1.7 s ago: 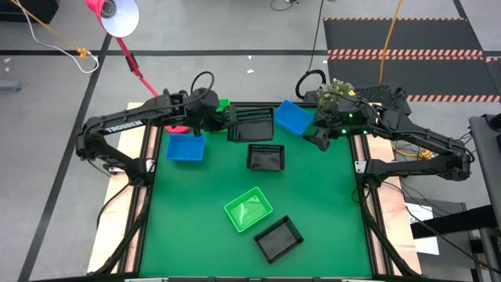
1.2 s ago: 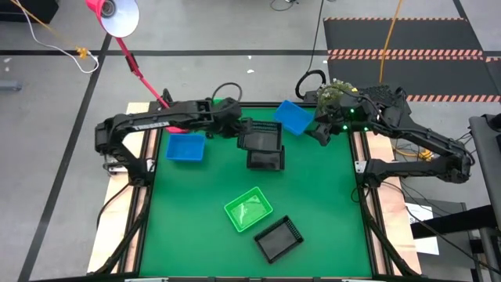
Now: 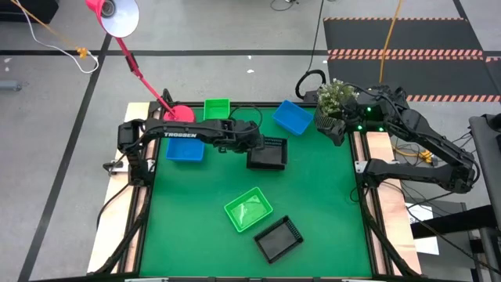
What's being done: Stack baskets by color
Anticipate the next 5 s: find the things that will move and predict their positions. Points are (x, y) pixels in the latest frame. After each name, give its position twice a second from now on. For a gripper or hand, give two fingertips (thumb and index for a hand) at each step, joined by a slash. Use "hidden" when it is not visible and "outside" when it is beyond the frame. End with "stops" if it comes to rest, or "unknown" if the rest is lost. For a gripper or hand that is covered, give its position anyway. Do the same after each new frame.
robot's left gripper: (250, 147)/(250, 147) (249, 150)/(250, 150) (247, 152)/(253, 151) (245, 139)/(252, 140) (238, 129)/(245, 131) (225, 130)/(232, 134) stops
robot's right gripper: (318, 128)/(328, 115) (318, 128)/(328, 115) (318, 128)/(328, 115) (318, 129)/(330, 123) (303, 118)/(314, 122) (297, 119)/(306, 129) (296, 125)/(307, 134) (297, 129)/(304, 135) (298, 127)/(299, 128) (301, 131)/(303, 133) (301, 130)/(304, 132)

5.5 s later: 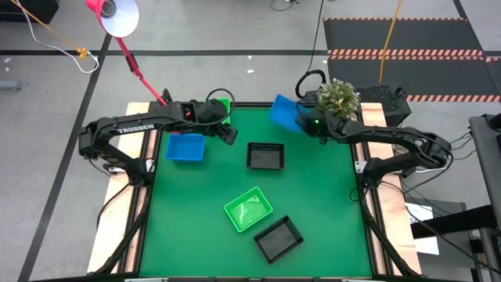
blue plastic basket: (289, 114) (288, 113) (287, 120) (287, 125) (287, 126) (282, 122) (267, 124) (243, 127) (211, 131) (186, 136) (185, 140)
robot's left gripper: (225, 126)/(232, 130) (234, 111)/(241, 113) (246, 103)/(253, 102) (260, 118)/(272, 116) (268, 122)/(275, 121) (268, 121)/(269, 121) (259, 119)/(259, 119) (220, 119)/(220, 119) (186, 126)/(187, 127) (168, 133)/(168, 133) (170, 136)/(171, 136)

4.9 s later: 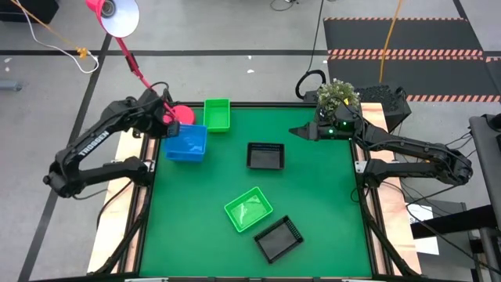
black plastic basket: (279, 239) (279, 239) (279, 239) (279, 239) (279, 239) (279, 239) (280, 238) (281, 237) (282, 236) (286, 234) (284, 230)
robot's left gripper: (170, 136)/(170, 136) (168, 137)/(169, 137) (168, 141)/(168, 141) (166, 138)/(172, 138) (173, 137)/(180, 137) (183, 149)/(188, 149) (186, 162)/(191, 163) (194, 169)/(199, 171) (200, 171)/(205, 172) (202, 170)/(207, 171) (201, 177)/(205, 179)
robot's right gripper: (290, 129)/(293, 129) (290, 128)/(293, 129) (290, 126)/(294, 127) (290, 126)/(294, 128) (292, 156)/(293, 157) (302, 198)/(309, 194) (298, 229)/(311, 222) (288, 229)/(299, 220) (294, 227)/(301, 222) (296, 226)/(297, 224) (294, 226)/(294, 226)

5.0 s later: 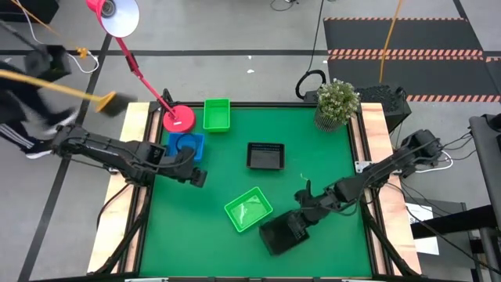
black plastic basket: (284, 232) (277, 193) (271, 159) (265, 132) (260, 125) (267, 136) (269, 146) (267, 148) (266, 151) stops
robot's left gripper: (201, 177)/(206, 179) (201, 174)/(206, 176) (202, 169)/(207, 172) (202, 167)/(207, 170) (203, 168)/(208, 170) (204, 166)/(209, 169) (205, 166)/(210, 169) (206, 165)/(210, 167) (206, 166)/(210, 168) (205, 165)/(210, 167) (206, 169)/(210, 171)
robot's right gripper: (294, 227)/(294, 227) (286, 193)/(286, 193) (291, 156)/(291, 156) (280, 137)/(280, 137) (272, 130)/(272, 130) (280, 143)/(280, 143) (283, 150)/(283, 150) (278, 151)/(278, 151) (279, 153)/(280, 153) (278, 152)/(282, 153) (280, 148)/(288, 150)

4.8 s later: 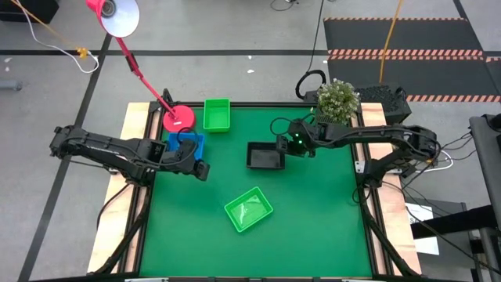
green plastic basket: (248, 209) (248, 209) (248, 209) (248, 209) (245, 194) (240, 175) (236, 157) (222, 125) (207, 94) (207, 100) (210, 105)
robot's left gripper: (205, 165)/(210, 167) (208, 180)/(212, 181) (222, 216)/(227, 214) (230, 226)/(236, 224) (228, 214)/(233, 212) (235, 200)/(236, 200) (220, 147)/(220, 147) (209, 102)/(209, 103) (208, 83)/(208, 83) (210, 85)/(210, 86) (214, 88)/(214, 89)
robot's right gripper: (277, 151)/(284, 152) (283, 146)/(290, 147) (298, 155)/(305, 154) (307, 158)/(312, 155) (312, 158)/(316, 154) (307, 153)/(312, 149) (293, 140)/(298, 139) (279, 133)/(283, 133) (278, 137)/(283, 137) (280, 144)/(284, 144) (280, 142)/(285, 142)

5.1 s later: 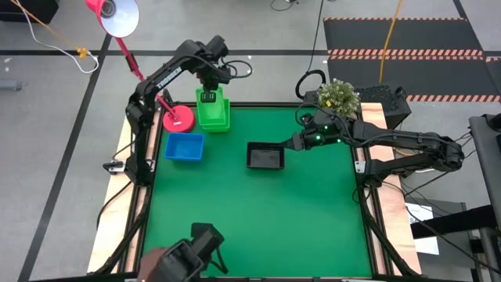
human hand: (160, 268)/(170, 250) (162, 263)/(170, 245) (165, 261)/(172, 243) (168, 261)/(175, 242) outside outside outside outside outside outside outside
robot's left gripper: (216, 89)/(216, 89) (217, 89)/(217, 89) (219, 94)/(219, 95) (224, 86)/(224, 93) (223, 94)/(223, 95) (227, 92)/(227, 93) (229, 86)/(229, 86) (212, 110)/(212, 111) (199, 116)/(199, 117) (201, 119)/(202, 119) (214, 138)/(214, 138)
robot's right gripper: (280, 144)/(285, 143) (280, 145)/(285, 144) (281, 147)/(285, 145) (281, 147)/(285, 145) (281, 147)/(285, 145) (282, 148)/(286, 146) (280, 139)/(280, 138) (294, 128)/(294, 128) (307, 126)/(307, 126) (310, 147)/(310, 147) (312, 163)/(312, 163)

